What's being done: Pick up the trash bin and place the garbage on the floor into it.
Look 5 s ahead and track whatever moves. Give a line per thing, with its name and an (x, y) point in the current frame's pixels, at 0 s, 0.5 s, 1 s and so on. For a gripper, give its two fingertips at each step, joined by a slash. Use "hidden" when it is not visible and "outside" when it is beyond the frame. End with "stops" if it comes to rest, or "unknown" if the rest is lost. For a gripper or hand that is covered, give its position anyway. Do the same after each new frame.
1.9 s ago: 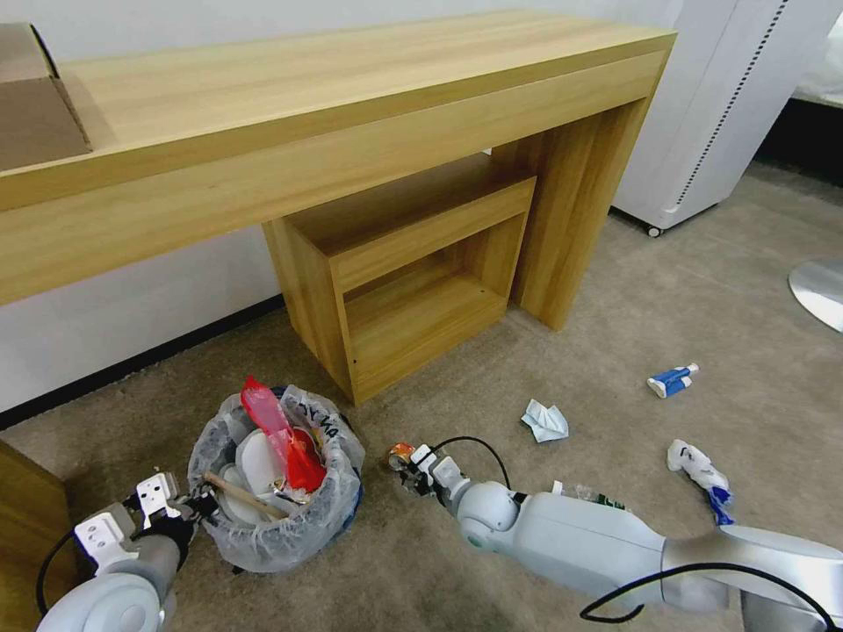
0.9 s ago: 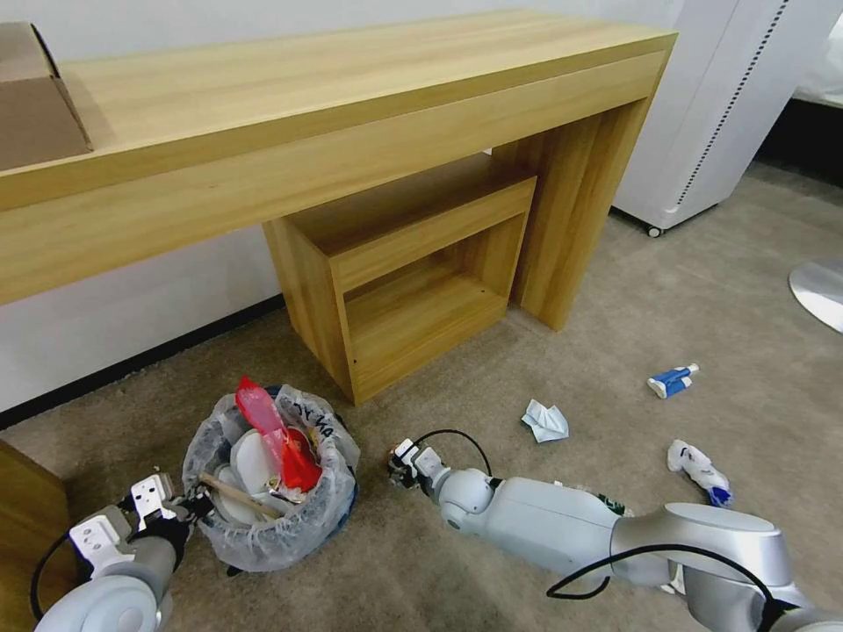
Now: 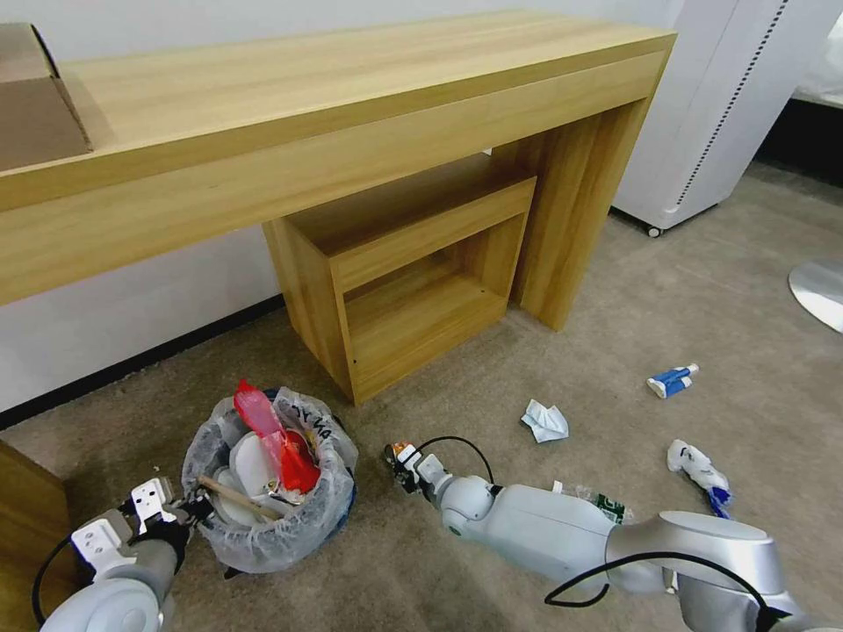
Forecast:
orange snack wrapper: (400, 456) (394, 456) (386, 432) (377, 394) (369, 355) (275, 386) (261, 432) (259, 484) (258, 498) (260, 500) (265, 503)
robot's right gripper: (405, 454)/(392, 467) (396, 454)/(385, 464) (394, 457)/(386, 465) (393, 445)/(384, 452) (378, 363)/(367, 372) (278, 401)/(266, 414) (257, 449)/(245, 463) (280, 449)/(254, 476) (321, 360)/(271, 395) (470, 240)/(417, 250) (638, 273)/(577, 270)

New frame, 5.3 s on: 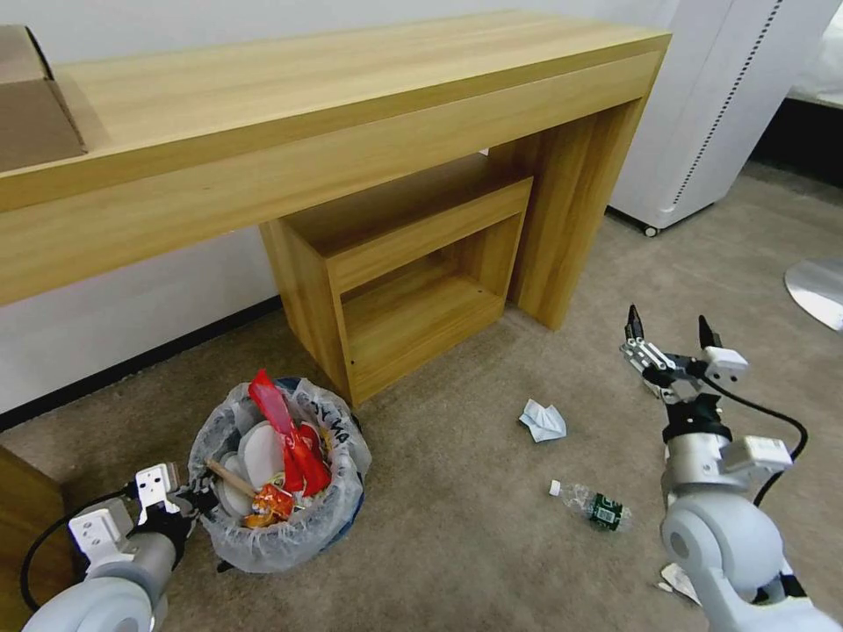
trash bin with white liner: (279, 475) (281, 479) (281, 480) (276, 480) (271, 482) (267, 485) stops
clear plastic bottle with green label: (593, 506) (550, 487) (504, 469) (472, 461) (460, 460) (460, 460) (460, 464) (461, 477) (464, 487) stops
crumpled white tissue: (684, 585) (638, 548) (591, 513) (558, 495) (547, 490) (547, 490) (547, 494) (551, 509) (555, 519) stops
robot's left gripper: (214, 470)/(215, 470) (214, 468)/(215, 468) (216, 473)/(217, 473) (213, 474)/(214, 474) (206, 476)/(207, 476) (203, 479)/(203, 479) stops
robot's right gripper: (692, 309)/(623, 300) (709, 336)/(641, 322) (716, 344)/(646, 329) (706, 347)/(638, 333) (694, 351)/(628, 337) (694, 351)/(627, 339) (688, 358)/(622, 346) (679, 360)/(614, 349) (671, 360)/(607, 350) (610, 382)/(557, 380) (553, 423)/(507, 430)

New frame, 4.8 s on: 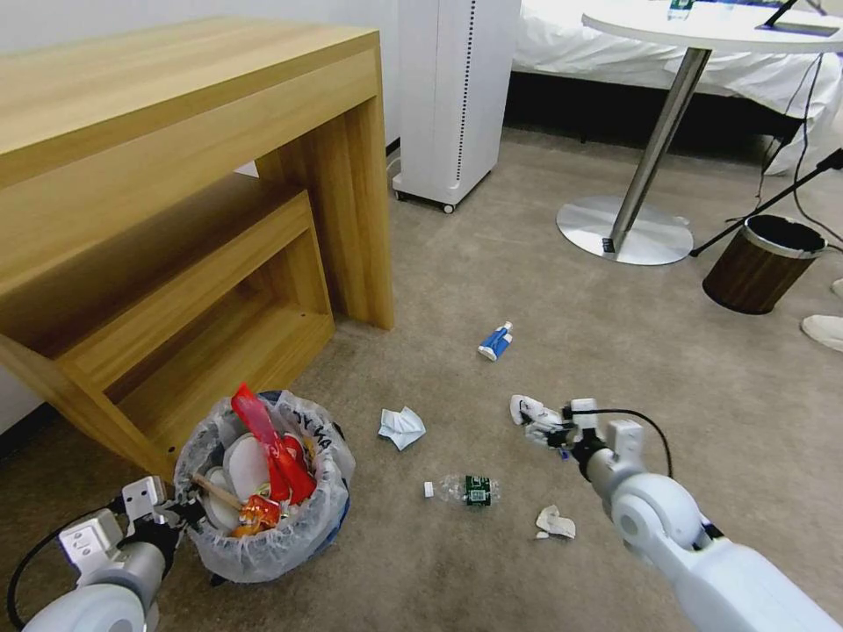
clear plastic bottle with green label: (465, 490) (465, 490) (465, 490) (465, 490) (462, 482) (443, 441) (378, 409) (281, 408) (267, 436) (257, 441) (260, 470)
robot's right gripper: (576, 404)/(527, 407) (537, 441)/(496, 461) (508, 447)/(487, 488) (488, 463)/(470, 505) (484, 472)/(469, 502) (468, 462)/(462, 472) (423, 407)/(419, 414) (321, 414)/(319, 421) (300, 440)/(297, 447) (292, 440)/(284, 459) (305, 424)/(283, 475)

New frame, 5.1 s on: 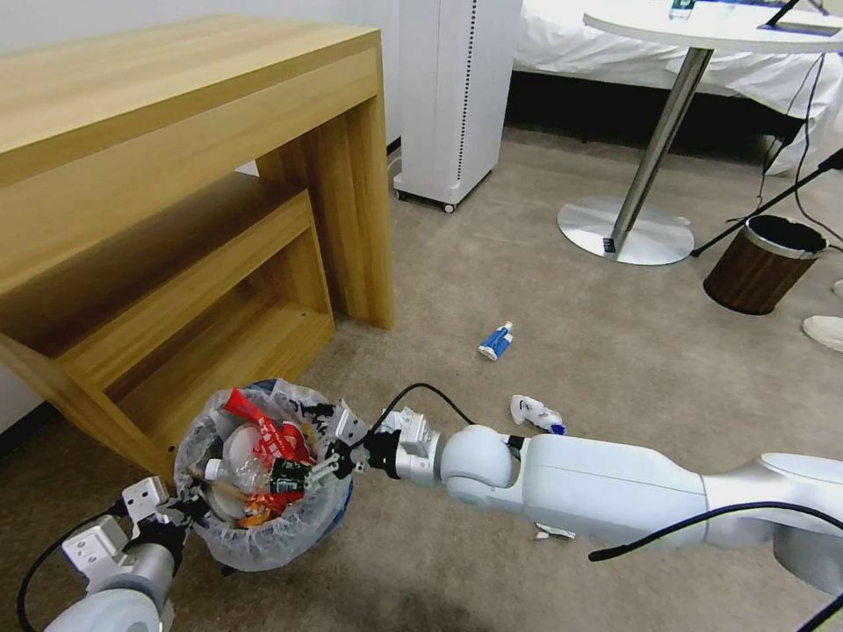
robot's right gripper: (304, 415)/(278, 473) (353, 303)/(309, 348) (490, 218)/(439, 238) (671, 233)/(611, 233) (709, 306)/(642, 297) (694, 324)/(630, 316) (706, 332)/(640, 322) (697, 337)/(633, 326) (690, 341)/(627, 330) (686, 343)/(624, 333) (672, 414)/(621, 390)

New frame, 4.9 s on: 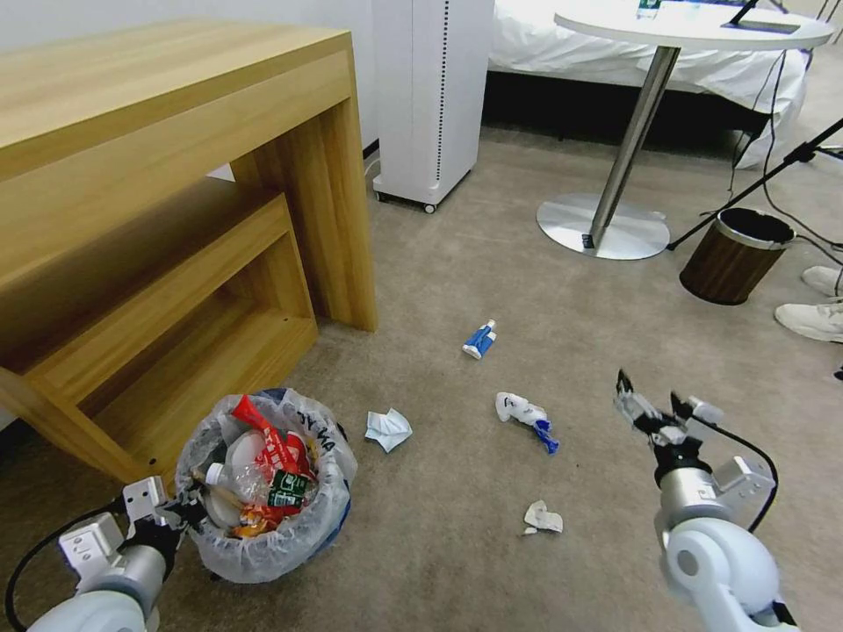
crumpled white tissue: (543, 519) (543, 519) (543, 519) (543, 519) (543, 519) (543, 518) (544, 517) (523, 488) (429, 439) (326, 409) (318, 413)
robot's right gripper: (677, 390)/(625, 367) (651, 483)/(598, 470) (595, 491)/(553, 505) (561, 487)/(527, 514) (559, 503)/(527, 534) (555, 507)/(531, 529) (547, 515)/(540, 521) (536, 490)/(535, 490) (446, 442)/(446, 443) (322, 406)/(322, 406) (311, 397)/(311, 397)

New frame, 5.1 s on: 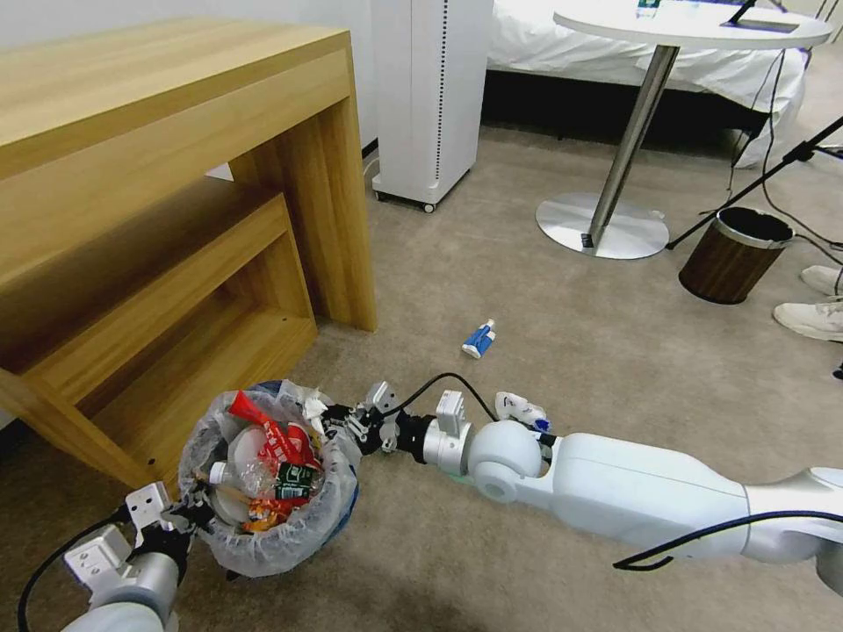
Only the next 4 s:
crumpled white tissue: (316, 413) (304, 421) (288, 427) (288, 440) (286, 443) stops
robot's right gripper: (316, 405)/(315, 406) (310, 417)/(310, 417) (299, 424)/(299, 424) (292, 421)/(281, 436) (312, 407)/(279, 448) (469, 238)/(421, 252) (689, 265)/(625, 263) (728, 309)/(656, 305) (720, 312)/(654, 308)

